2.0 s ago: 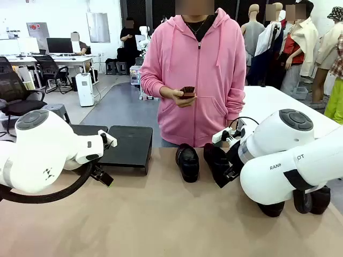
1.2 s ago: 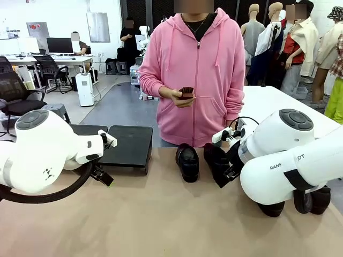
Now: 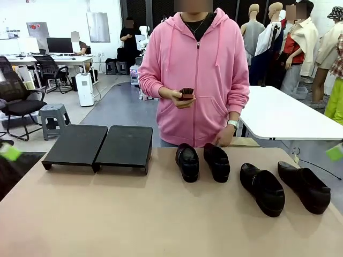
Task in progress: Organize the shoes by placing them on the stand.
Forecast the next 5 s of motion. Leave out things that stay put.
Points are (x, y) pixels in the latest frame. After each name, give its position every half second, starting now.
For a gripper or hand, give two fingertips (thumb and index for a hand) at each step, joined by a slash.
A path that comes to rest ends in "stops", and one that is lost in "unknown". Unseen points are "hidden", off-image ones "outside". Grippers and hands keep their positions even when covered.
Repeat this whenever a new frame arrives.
black leather shoe: (263, 190) (263, 190) (263, 190) (263, 190) (263, 190) (263, 190) (263, 190) (263, 190) (262, 190) (275, 183) (293, 180)
black leather loafer: (188, 163) (188, 163) (187, 159) (186, 138) (182, 120) (181, 119) (185, 119) (188, 115) (190, 115) (188, 114) (186, 114)
wooden shoe brush: (186, 94) (183, 95) (177, 96) (169, 97) (165, 96) (165, 95) (169, 102) (178, 99) (177, 97) (172, 90) (170, 87)
hand on the left: (182, 95)/(196, 99) (178, 96)/(191, 100) (172, 98)/(185, 100) (164, 98)/(177, 100) (160, 97)/(173, 99) (160, 94)/(170, 102) (173, 95)/(170, 100) (183, 93)/(181, 99) (183, 92)/(181, 98) (173, 85)/(175, 91) (168, 82)/(172, 88)
hand on the right: (213, 143)/(218, 146) (200, 145)/(208, 157) (192, 150)/(201, 165) (192, 130)/(199, 146) (190, 112)/(194, 128) (189, 110)/(192, 127) (194, 111)/(198, 128) (197, 105)/(202, 125) (200, 106)/(204, 125) (197, 105)/(201, 124) (195, 104)/(199, 123)
robot's left gripper: (33, 155)/(18, 146) (4, 155)/outside (10, 157)/outside stops
robot's right gripper: (335, 152)/(315, 158) (342, 153)/(321, 159) (340, 154)/(319, 160) (306, 162)/(281, 170) (306, 157)/(279, 165) (306, 177)/(280, 176) (291, 191)/(267, 188) (286, 191)/(268, 189) (278, 192)/(272, 192) (280, 187)/(279, 187) (321, 172)/(320, 171)

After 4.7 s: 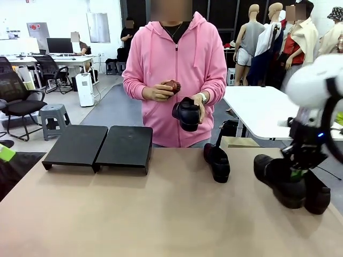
black leather shoe: (281, 180) (301, 179) (290, 174) (278, 169) (295, 169) (274, 173) (195, 203) (152, 218) (158, 216) stops
black leather loafer: (187, 114) (186, 114) (184, 127) (184, 146) (184, 158) (184, 165) hidden hidden hidden hidden (184, 165)
black leather loafer: (217, 162) (217, 162) (217, 162) (217, 162) (217, 162) (217, 162) hidden hidden hidden hidden (217, 155)
wooden shoe brush: (170, 87) (169, 87) (171, 88) (174, 90) (175, 90) (176, 90) (175, 90) (177, 91) (184, 93) (189, 93) (190, 94)
hand on the left: (169, 82)/(173, 88) (168, 82)/(171, 88) (170, 82)/(173, 90) (173, 84)/(176, 91) (174, 84)/(177, 92) (175, 84)/(178, 92) (174, 84)/(178, 92) (176, 86)/(180, 94) (183, 87)/(188, 96) (188, 87)/(192, 96) (189, 87)/(193, 96)
hand on the right: (196, 104)/(200, 123) (194, 104)/(199, 123) (192, 119)/(197, 137) (190, 134)/(195, 149) (190, 134)/(194, 147) (188, 133)/(187, 141) outside outside (218, 124)/(222, 136) outside outside
robot's right gripper: (290, 181)/(289, 181) (332, 178)/(331, 178) (327, 180)/(325, 180) (306, 171)/(305, 170) outside (289, 172)/(287, 172) (168, 212)/(167, 212) (164, 222)/(163, 222) (169, 220)/(164, 219) (173, 216)/(156, 213) (197, 187)/(170, 183)

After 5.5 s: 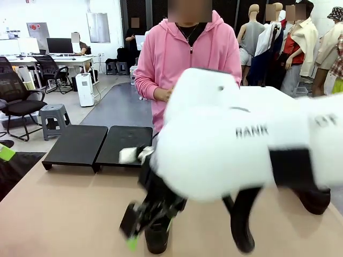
black leather loafer: hidden hidden (203, 111) (205, 111) (212, 113) (217, 115) (221, 114) (221, 113) (221, 111) stops
wooden shoe brush: hidden hidden (178, 93) (180, 92) (189, 92) (205, 95) (208, 96) (208, 94) (207, 92) (209, 92) (212, 93)
hand on the left: (183, 88)/(188, 96) (180, 88)/(184, 96) (176, 87)/(181, 96) (178, 87)/(183, 95) (188, 86)/(192, 93) (208, 89)/(208, 95) (215, 90)/(214, 97) (214, 87)/(211, 92) (211, 85)/(208, 92) (210, 84)/(209, 92) (214, 85)/(213, 92)
hand on the right: outside outside (213, 104)/(216, 123) (215, 102)/(218, 121) (222, 104)/(225, 124) (228, 107)/(231, 127) (232, 107)/(236, 127) (234, 105)/(236, 125) (233, 103)/(236, 124) (233, 101)/(236, 122) (234, 101)/(238, 122)
robot's left gripper: (9, 156)/outside (9, 156)/outside (9, 156)/outside (9, 156)/outside (9, 156)/outside (9, 156)/outside (48, 174)/(27, 164) (163, 222)/(137, 203) (172, 221)/(145, 203) (194, 218)/(165, 213) (186, 219)/(156, 216)
robot's right gripper: (168, 219)/(137, 231) (206, 180)/(178, 181) outside/(318, 118) outside outside stops

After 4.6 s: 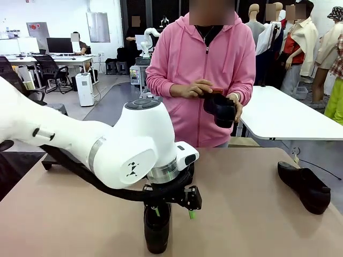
black leather shoe: (158, 217) (158, 217) (158, 217) (157, 216) (142, 203) (81, 165) (65, 158) (107, 130) (117, 123) (116, 130) (113, 135)
wooden shoe brush: (211, 93) (213, 93) (213, 92) (208, 91) (205, 91) (203, 92) (205, 92) (203, 92) (203, 92) (204, 92) (206, 91)
hand on the left: (212, 84)/(212, 92) (214, 85)/(213, 92) (214, 85)/(214, 91) (209, 83)/(209, 90) (206, 82)/(206, 89) (205, 83)/(206, 90) (207, 83)/(207, 91) (204, 84)/(205, 91) (205, 84)/(205, 92) (206, 85)/(206, 93) (208, 85)/(208, 92)
hand on the right: (233, 101)/(236, 122) (235, 101)/(238, 122) (236, 101)/(239, 121) (231, 100)/(234, 120) (226, 100)/(229, 119) (228, 100)/(233, 119) stops
robot's left gripper: (193, 216)/(163, 213) (186, 219)/(157, 216) (181, 225)/(161, 223) (173, 225)/(169, 224) (166, 216)/(164, 215) (98, 173)/(97, 173) (73, 158)/(71, 158) (91, 153)/(89, 153) (125, 124)/(124, 124) (125, 133)/(124, 132) (117, 137)/(116, 137)

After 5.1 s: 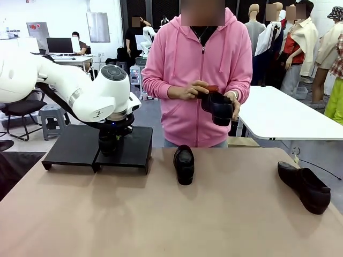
robot's left gripper: (117, 138)/(116, 137) (121, 139)/(113, 137) (123, 136)/(104, 131) (99, 146)/(76, 143) (45, 158)/(27, 168) (51, 141)/(36, 156) (48, 144)/(32, 158) stops
robot's right gripper: outside outside outside outside outside outside outside outside outside/(319, 145) (340, 153)/(301, 151) (318, 172)/(291, 173)

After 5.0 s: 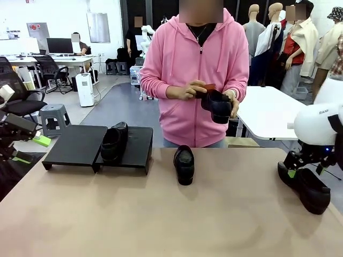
black leather shoe: (305, 187) (305, 187) (305, 187) (305, 187) (304, 188) (308, 181) (301, 174) (290, 167) (279, 160) (328, 165) (287, 167)
black leather loafer: (217, 106) (217, 107) (214, 106) (209, 106) (208, 104) (207, 102) (207, 118) (207, 138) (207, 159) (207, 165) (207, 165)
wooden shoe brush: (204, 90) (202, 90) (195, 87) (185, 84) (180, 82) (180, 81) (182, 83) (184, 84) (186, 86) (188, 87) (176, 122)
hand on the left: (205, 84)/(206, 91) (202, 83)/(204, 90) (193, 81)/(196, 88) (181, 80)/(189, 85) (175, 80)/(184, 84) (176, 79)/(185, 83) (179, 80)/(187, 85) (181, 82)/(189, 87) (183, 84)/(191, 88) (185, 86)/(193, 91) (173, 121)/(180, 125)
hand on the right: (228, 96)/(232, 117) (227, 97)/(232, 117) (223, 96)/(229, 117) (218, 94)/(224, 115) (217, 94)/(223, 115) (217, 92)/(222, 113) (216, 110)/(221, 129) (216, 133)/(220, 150) (216, 157)/(220, 171) (219, 157)/(223, 171) (216, 147)/(221, 152)
robot's right gripper: (318, 172)/(291, 173) (304, 178)/(282, 176) (300, 186)/(279, 184) (301, 189)/(283, 187) (297, 188)/(291, 187) (298, 183)/(297, 183) (323, 158)/(322, 158) (328, 162)/(326, 161) (275, 155)/(273, 155) (326, 158)/(324, 158) (313, 163)/(311, 163)

